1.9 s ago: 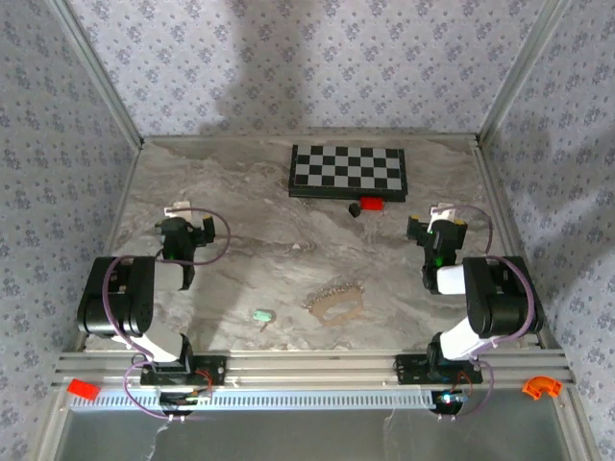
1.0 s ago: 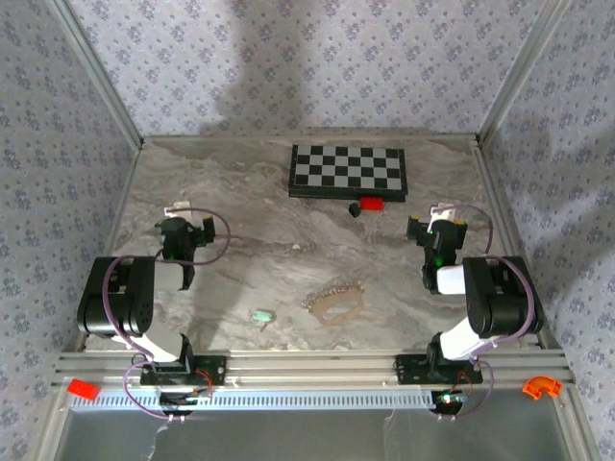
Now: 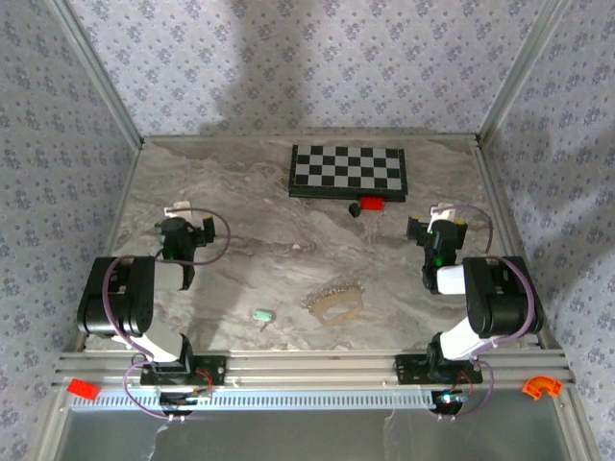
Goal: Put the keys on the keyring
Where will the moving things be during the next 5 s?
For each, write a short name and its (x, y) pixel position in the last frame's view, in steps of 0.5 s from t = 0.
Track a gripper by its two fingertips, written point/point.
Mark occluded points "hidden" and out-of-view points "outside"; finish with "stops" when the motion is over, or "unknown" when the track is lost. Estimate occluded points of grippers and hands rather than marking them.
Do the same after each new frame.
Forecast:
robot's left gripper: (169, 223)/(202, 218) (169, 223)/(202, 218) (169, 223)/(202, 218) (169, 223)/(202, 218) (165, 213)/(200, 209) (191, 214)/(224, 208) (240, 238)/(265, 236) stops
robot's right gripper: (419, 217)/(453, 222) (419, 217)/(453, 222) (419, 217)/(453, 222) (419, 217)/(453, 222) (408, 212)/(443, 212) (397, 192)/(434, 198) (325, 274)/(354, 258) (315, 307)/(330, 294) (310, 315)/(319, 307) (307, 318)/(315, 310) (308, 313)/(316, 305)

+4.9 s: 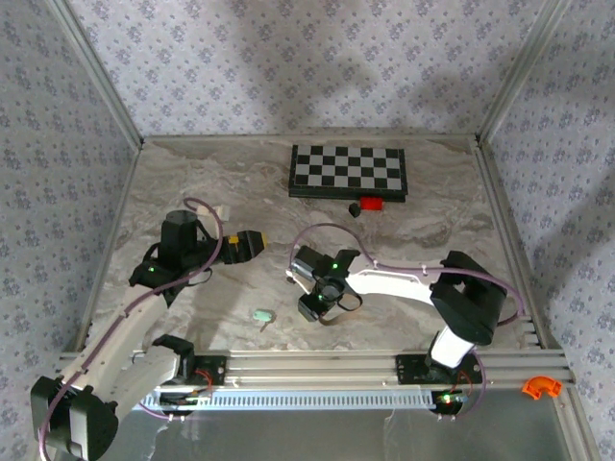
metal keyring plate with rings: (335, 303) (335, 303) (335, 303) (335, 303) (334, 304) (334, 305) (333, 305) (329, 298) (317, 288) (320, 289) (310, 287)
robot's left gripper: (241, 240)/(264, 238) (240, 242)/(263, 240) (240, 243)/(263, 240) (240, 243)/(263, 240) (239, 243)/(263, 240) (239, 243)/(263, 240) (239, 243)/(262, 241) (238, 243)/(262, 241) (242, 236)/(265, 239) (274, 234)/(288, 256) (305, 251)/(305, 285)
robot's right gripper: (308, 313)/(317, 305) (307, 312)/(314, 305) (307, 311)/(312, 306) (307, 311)/(311, 307) (307, 309)/(309, 307) (307, 308)/(308, 307) (306, 310)/(309, 307) (308, 308)/(308, 307) (308, 289)/(309, 289) (318, 274)/(318, 273) (326, 269)/(326, 268)

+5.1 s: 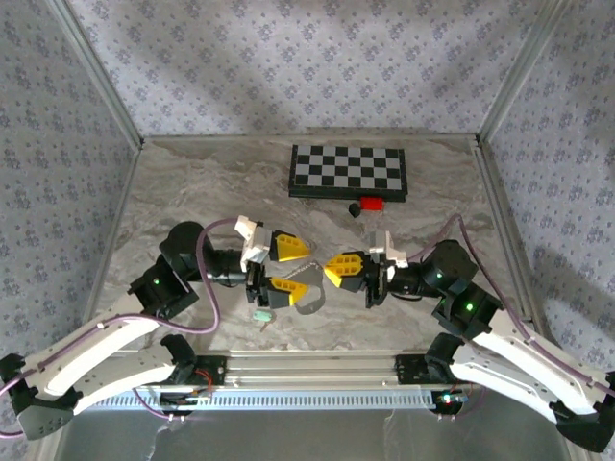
metal keyring plate with rings: (307, 286) (321, 282) (332, 285) (317, 283) (314, 283) (321, 284) (328, 285) (324, 296) (324, 302) (327, 299) (327, 294)
robot's left gripper: (309, 253)/(308, 285) (316, 254)/(316, 278) (321, 253)/(321, 268) (322, 254)/(323, 264) (327, 254)/(327, 263) (327, 259)/(327, 259) (324, 262)/(324, 263) (324, 276)/(324, 276) (323, 279)/(324, 279) (322, 277)/(322, 278) (316, 270)/(318, 284)
robot's right gripper: (326, 269)/(326, 268) (329, 265)/(329, 264) (331, 261)/(331, 260) (331, 260)/(331, 259) (330, 260)/(330, 259) (331, 261)/(331, 260) (334, 266)/(339, 250) (329, 283)/(333, 266) (327, 283)/(330, 273) (327, 279)/(327, 278) (334, 278)/(334, 277)

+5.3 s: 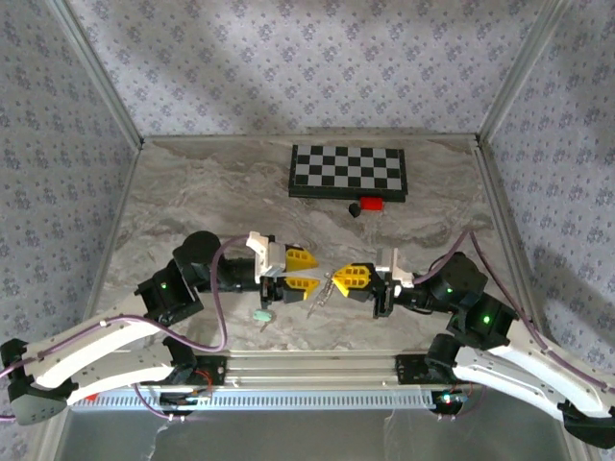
robot's left gripper: (318, 264)/(319, 281) (323, 263)/(323, 281) (325, 265)/(325, 279) (327, 270)/(327, 276) (327, 273)/(327, 273) (327, 277)/(327, 277) (330, 276)/(330, 277) (325, 270)/(325, 281) (323, 270)/(323, 282) (323, 275)/(323, 278) (323, 275)/(323, 276)
robot's right gripper: (333, 278)/(333, 277) (332, 278)/(332, 277) (333, 277)/(333, 276) (330, 277)/(330, 276) (331, 276)/(331, 275) (329, 281)/(330, 268) (331, 278)/(331, 277) (333, 281)/(333, 280) (329, 280)/(329, 279) (327, 279)/(327, 278) (328, 292)/(330, 265)

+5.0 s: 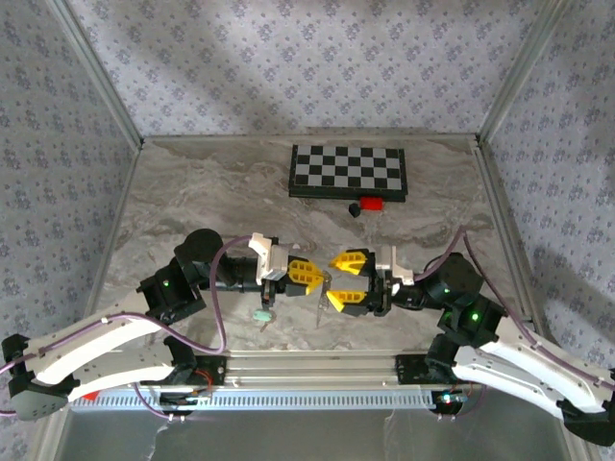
metal keyring plate with rings: (322, 299) (317, 293) (301, 291) (290, 292) (280, 294) (259, 299) (258, 299) (259, 298) (260, 298) stops
key with green tag: (263, 318) (263, 318) (263, 318) (263, 318) (263, 318) (263, 318) (263, 318) (263, 318) (263, 318) (263, 318) (295, 305)
robot's left gripper: (323, 275)/(323, 276) (314, 269)/(314, 270) (298, 268)/(298, 268) (285, 273)/(285, 273) (275, 275)/(275, 275) (258, 275)/(258, 275) stops
robot's right gripper: (328, 292)/(330, 265) (337, 280)/(353, 244) (323, 263)/(345, 250) (298, 298)/(309, 277) (287, 316)/(290, 290) (276, 315)/(275, 297) (276, 321)/(275, 309) (276, 321)/(275, 312) (274, 317)/(274, 313) (274, 315)/(274, 314) (299, 301)/(299, 300)

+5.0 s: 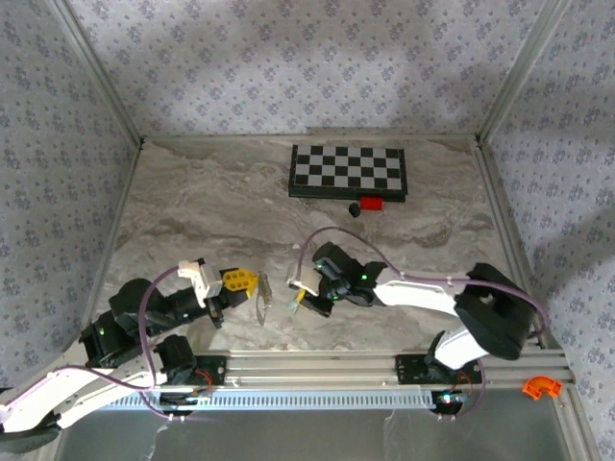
metal keyring plate with rings: (264, 297) (273, 296) (284, 291) (288, 287) (282, 285) stops
key with green tag: (295, 305) (322, 291) (328, 292) (330, 294) (333, 297) (333, 299) (333, 299) (333, 299) (333, 299) (335, 297) (336, 295)
robot's left gripper: (258, 276)/(258, 276) (276, 276)/(276, 276) (279, 273)/(279, 274) (278, 270)/(278, 271) (280, 266)/(280, 267) (280, 264)/(280, 264) stops
robot's right gripper: (299, 301)/(300, 300) (328, 285)/(328, 285) (331, 286)/(331, 286) (333, 293)/(334, 293) (342, 298)/(343, 298) (341, 301)/(349, 297) (339, 291)/(350, 287) (334, 296)/(342, 292) (340, 301)/(346, 297) (341, 300)/(342, 299) (342, 294)/(342, 294)

